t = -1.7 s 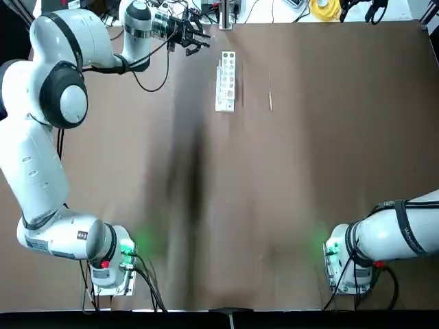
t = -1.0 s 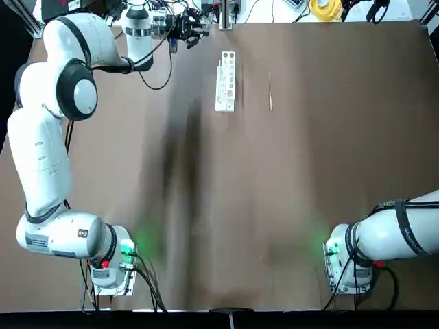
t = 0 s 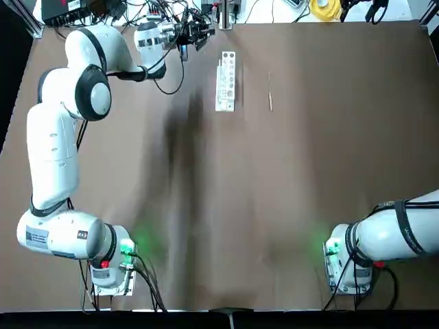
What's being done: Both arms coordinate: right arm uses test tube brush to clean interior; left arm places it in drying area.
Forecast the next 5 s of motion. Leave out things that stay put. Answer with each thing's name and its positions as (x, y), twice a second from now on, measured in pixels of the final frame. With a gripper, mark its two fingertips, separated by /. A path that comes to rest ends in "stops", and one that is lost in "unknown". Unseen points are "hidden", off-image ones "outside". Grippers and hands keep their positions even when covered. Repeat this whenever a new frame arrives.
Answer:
clear glass test tube: (213, 29) (215, 32) (217, 34) (219, 41) (219, 46) (220, 49) (220, 50) (220, 48) (219, 45) stops
left gripper: (214, 30)/(214, 34) (216, 33)/(216, 36) (218, 36)/(218, 39) (220, 43)/(220, 46) (220, 47)/(220, 51) (220, 50)/(220, 54) (221, 51)/(221, 55) (220, 50)/(221, 53) (219, 46)/(220, 49) stops

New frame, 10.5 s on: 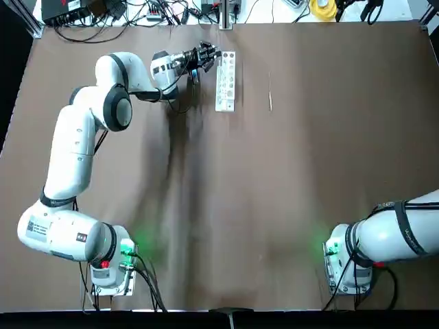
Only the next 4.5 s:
left gripper: (221, 52)/(221, 56) (220, 53)/(220, 57) (219, 51)/(220, 59) (218, 48)/(220, 62) (217, 42)/(219, 61) (215, 14)/(214, 38) outside outside outside outside

